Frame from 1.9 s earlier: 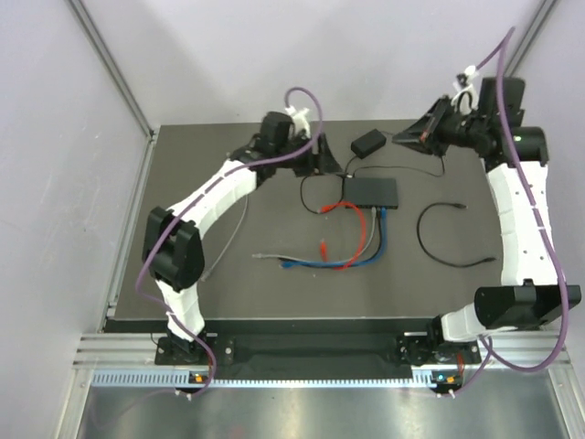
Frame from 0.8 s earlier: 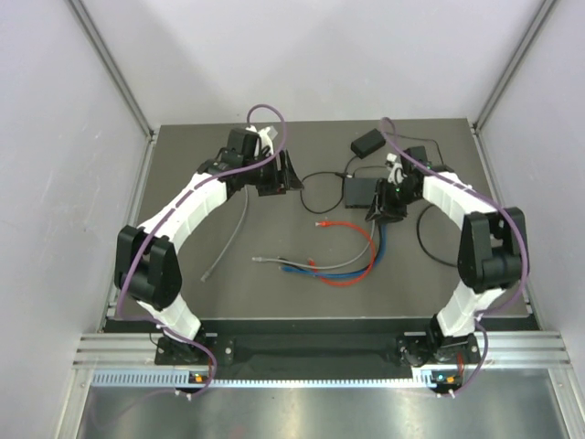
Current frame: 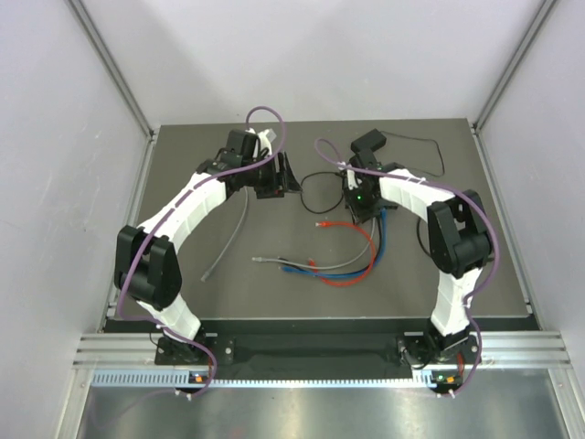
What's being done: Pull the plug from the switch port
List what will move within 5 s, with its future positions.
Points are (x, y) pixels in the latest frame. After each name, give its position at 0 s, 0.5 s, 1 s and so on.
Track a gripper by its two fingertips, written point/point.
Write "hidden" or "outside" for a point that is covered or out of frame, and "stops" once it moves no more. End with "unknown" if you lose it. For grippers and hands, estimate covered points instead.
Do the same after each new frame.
red ethernet cable: (348, 253) (348, 253) (341, 255) (344, 297) (366, 220) (435, 192) (445, 214) (445, 224) stops
robot's left gripper: (284, 195)/(301, 190) (283, 196)/(300, 192) (282, 200)/(299, 195) (283, 204)/(299, 199) (279, 202)/(295, 197) (267, 208)/(285, 206) (258, 210)/(274, 206) (264, 214)/(278, 209) (296, 214)/(310, 210) (341, 189)/(353, 185) (372, 185)/(382, 180)
robot's right gripper: (356, 223)/(362, 221) (359, 231)/(364, 229) (363, 235)/(363, 235) (363, 270)/(364, 270) (380, 223)/(381, 223) (452, 206)/(452, 207) (467, 241)/(467, 241) (463, 240)/(467, 256) (405, 203)/(417, 212) (381, 211)/(387, 215) (386, 210)/(390, 213)

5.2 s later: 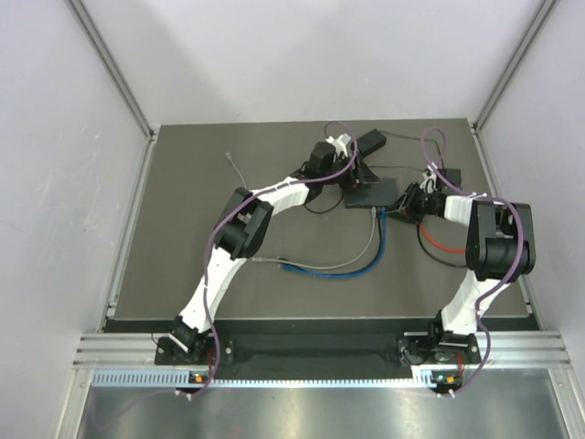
blue ethernet cable: (346, 259) (346, 259) (345, 258) (341, 259) (338, 259) (338, 254) (324, 246) (310, 230) (272, 209) (246, 206) (239, 203)
robot's left gripper: (371, 186)/(381, 181) (367, 190)/(377, 184) (366, 190)/(376, 184) (368, 191)/(377, 184) (370, 191)/(379, 184) (353, 200)/(368, 193) (360, 201)/(373, 201) (353, 211)/(353, 211) (288, 179)/(288, 179) (263, 160)/(263, 160) (247, 168)/(248, 168)
robot's right gripper: (386, 212)/(390, 215) (381, 208)/(384, 212) (382, 210)/(382, 210) (383, 210)/(383, 210) (384, 220)/(384, 220) (391, 203)/(392, 204) (368, 182)/(369, 183) (363, 172)/(365, 174) (364, 171)/(373, 178) (367, 179)/(377, 186) (369, 192)/(379, 199)

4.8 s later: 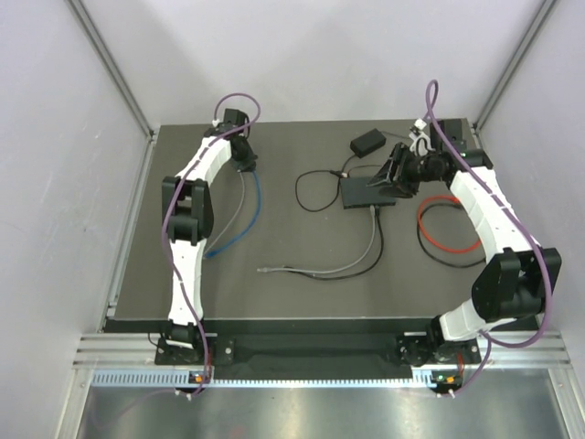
black ethernet cable: (347, 260) (347, 260) (347, 260) (347, 260) (347, 260) (347, 259) (347, 259) (350, 262) (352, 270) (347, 273) (346, 273)
grey ethernet cable: (333, 257) (333, 257) (333, 257) (333, 257) (333, 257) (332, 257) (332, 256) (334, 260) (335, 268) (331, 271) (329, 270)
robot's left gripper: (252, 170)/(253, 170) (241, 169)/(253, 162) (337, 171)/(347, 166) (360, 195)/(369, 190) (361, 197)/(370, 191) (360, 198)/(369, 193) (360, 200)/(369, 194) (362, 202)/(371, 196) stops
robot's right gripper: (369, 185)/(379, 193) (367, 199)/(377, 205) (382, 197)/(390, 204) (381, 207)/(385, 210) (378, 210)/(381, 214) (375, 207)/(378, 211) (376, 208)/(377, 210) (375, 213)/(376, 215) (378, 215)/(379, 216) (373, 218)/(374, 219) (371, 212)/(373, 215)

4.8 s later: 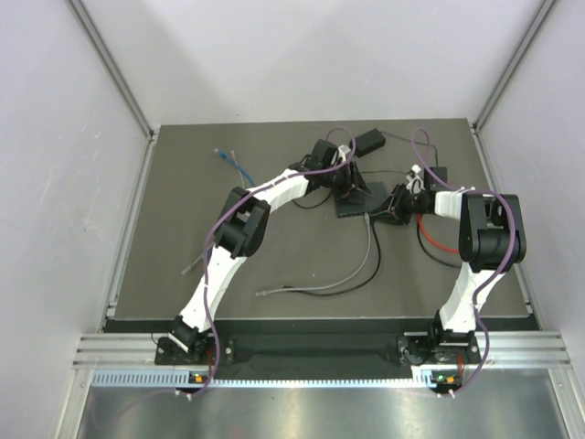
grey ethernet cable: (330, 271) (328, 270) (327, 270) (327, 269) (326, 269) (324, 269) (322, 269) (323, 267) (321, 266) (319, 264) (318, 263)
black network switch: (361, 199) (359, 198) (358, 198) (358, 198) (357, 198) (356, 197) (355, 197) (354, 195) (352, 193) stops
robot's left gripper: (364, 203)/(373, 197) (364, 203)/(373, 197) (364, 203)/(373, 197) (365, 203)/(373, 197) (361, 202)/(370, 197) (340, 202)/(350, 196) (339, 203)/(349, 198) (345, 207)/(354, 201) (348, 216)/(358, 211) (351, 213)/(360, 207) (360, 208)/(369, 202)
robot's right gripper: (371, 214)/(375, 218) (370, 212)/(373, 215) (371, 215)/(372, 215) (370, 214)/(371, 214) (368, 214)/(371, 217) (364, 213)/(366, 217) (364, 211)/(365, 215) (363, 210)/(366, 214) (360, 210)/(361, 211) (361, 214)/(362, 215) (379, 226)/(380, 227)

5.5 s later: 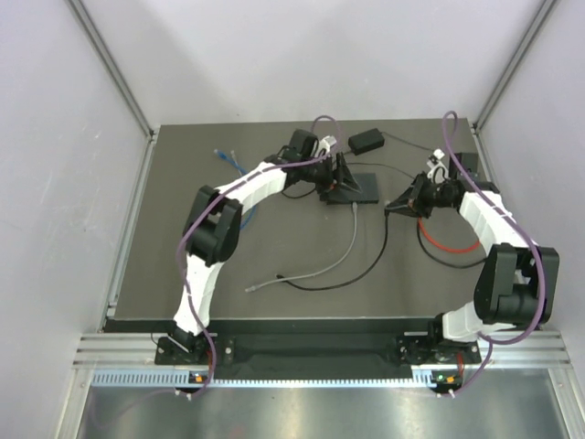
black ethernet cable: (347, 267) (333, 247) (307, 220) (261, 183) (240, 177) (237, 184) stops
grey ethernet cable: (316, 261) (312, 252) stops
robot's left gripper: (349, 200)/(362, 192) (361, 217)/(374, 218) (356, 211)/(357, 211) (292, 132)/(293, 132) (253, 132)/(253, 131) (240, 148)/(241, 148) (238, 153)/(250, 144) (327, 165)/(338, 162) (345, 189)/(352, 187) stops
robot's right gripper: (388, 209)/(389, 210) (368, 171)/(369, 172) (368, 169)/(373, 174) (373, 180)/(380, 185) (374, 191)/(381, 196) (376, 198)/(384, 204) (373, 207)/(381, 212) (359, 201)/(365, 207) (358, 203)/(361, 207) (355, 203)/(359, 208) (354, 204)/(355, 207)

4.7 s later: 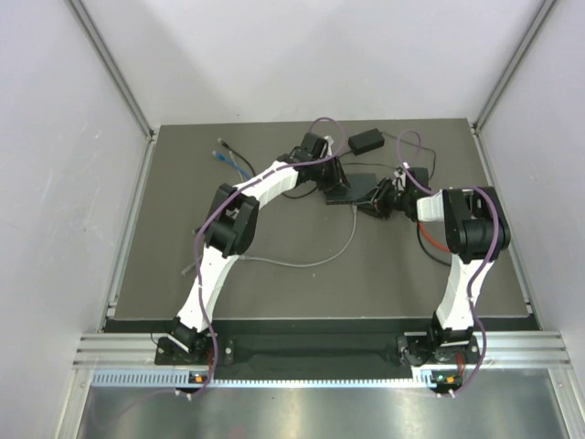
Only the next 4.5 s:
grey ethernet cable: (311, 251) (310, 250) (310, 255) (311, 270) (314, 261) (308, 243) (282, 221) (251, 204) (242, 209) (242, 209)
robot's left gripper: (345, 192)/(351, 190) (344, 193)/(350, 190) (349, 193)/(354, 190) (349, 192)/(356, 188) (328, 208)/(343, 205) (339, 225)/(352, 228) (310, 197)/(310, 197) (267, 169)/(268, 169) (254, 177)/(267, 171) (258, 190)/(269, 185)
robot's right gripper: (354, 203)/(357, 207) (354, 204)/(354, 205) (352, 203)/(353, 203) (353, 222)/(354, 222) (361, 197)/(361, 197) (350, 176)/(350, 177) (353, 176)/(360, 183) (363, 201)/(372, 206) (343, 179)/(351, 182) (329, 154)/(335, 157)

